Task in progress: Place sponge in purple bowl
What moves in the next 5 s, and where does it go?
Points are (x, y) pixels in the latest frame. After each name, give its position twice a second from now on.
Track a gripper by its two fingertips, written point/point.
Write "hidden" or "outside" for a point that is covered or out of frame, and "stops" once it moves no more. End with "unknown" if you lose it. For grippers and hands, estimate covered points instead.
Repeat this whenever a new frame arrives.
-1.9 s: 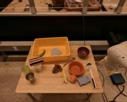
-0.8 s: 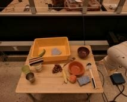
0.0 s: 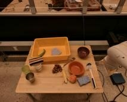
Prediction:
robot's right gripper: (109, 73)/(100, 62) (109, 73)/(100, 62) (109, 73)/(100, 62) (109, 73)/(100, 62) (108, 74)/(100, 63) (105, 78)/(97, 67) (96, 82)/(89, 72) (94, 84)/(87, 74) (93, 84)/(86, 74) (91, 83)/(84, 73) (90, 82)/(84, 73)

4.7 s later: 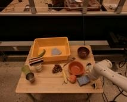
blue rectangular sponge: (84, 81) (86, 80) (89, 80) (92, 79) (95, 78) (94, 69) (92, 57) (90, 52) (91, 48) (88, 46) (87, 44)
robot's right gripper: (90, 82)/(84, 73) (89, 81)/(84, 74) (89, 77)/(89, 76) (97, 73)/(96, 72) (98, 72)/(98, 71) (98, 65)/(98, 65) (96, 53)/(95, 52) (93, 49)/(93, 48) (96, 47)/(96, 46) (92, 44)/(92, 44) (92, 43)/(92, 42)

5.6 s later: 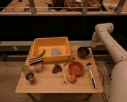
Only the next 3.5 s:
blue rectangular sponge: (88, 44) (86, 44) (86, 44) (87, 44) (86, 45) (86, 47) (85, 48) (85, 51)
robot's right gripper: (92, 43)/(92, 42) (91, 43)/(91, 42) (90, 43)/(90, 43) (91, 44)/(91, 43) (91, 45)/(91, 44) (90, 48)/(90, 43) (89, 51)/(90, 40) (89, 51)/(90, 41)

